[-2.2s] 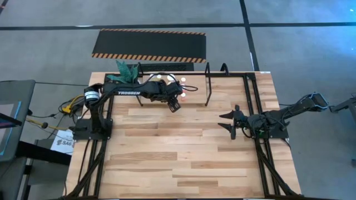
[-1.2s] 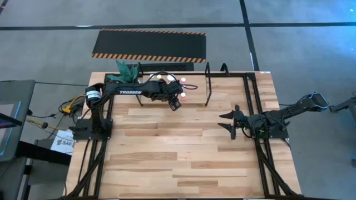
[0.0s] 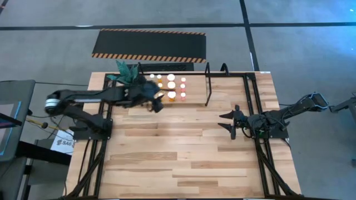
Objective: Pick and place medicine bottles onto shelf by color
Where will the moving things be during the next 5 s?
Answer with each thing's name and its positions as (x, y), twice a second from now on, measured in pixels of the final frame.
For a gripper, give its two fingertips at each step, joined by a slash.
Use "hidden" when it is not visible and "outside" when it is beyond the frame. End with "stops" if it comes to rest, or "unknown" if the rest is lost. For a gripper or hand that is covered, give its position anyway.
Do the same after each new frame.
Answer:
robot's left gripper: (159, 85)/(165, 93) (147, 95)/(152, 103) (144, 99)/(147, 108) (141, 99)/(145, 107) (142, 101)/(146, 108) (141, 100)/(145, 108) (138, 102)/(141, 110) (135, 100)/(138, 108) stops
robot's right gripper: (218, 124)/(219, 116) (218, 124)/(219, 116) (218, 124)/(219, 116) (218, 124)/(219, 116) (218, 124)/(219, 116) (218, 124)/(219, 116) (218, 124)/(219, 116) (218, 124)/(219, 116) (218, 124)/(219, 116) (218, 123)/(220, 115) (223, 116)/(224, 109)

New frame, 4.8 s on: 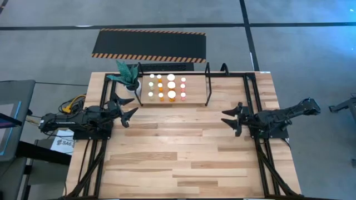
robot's right gripper: (221, 120)/(222, 112) (224, 109)/(226, 103) (226, 100)/(228, 95) (226, 107)/(227, 98) (226, 100)/(228, 92) (225, 99)/(228, 92) (224, 102)/(227, 95) stops

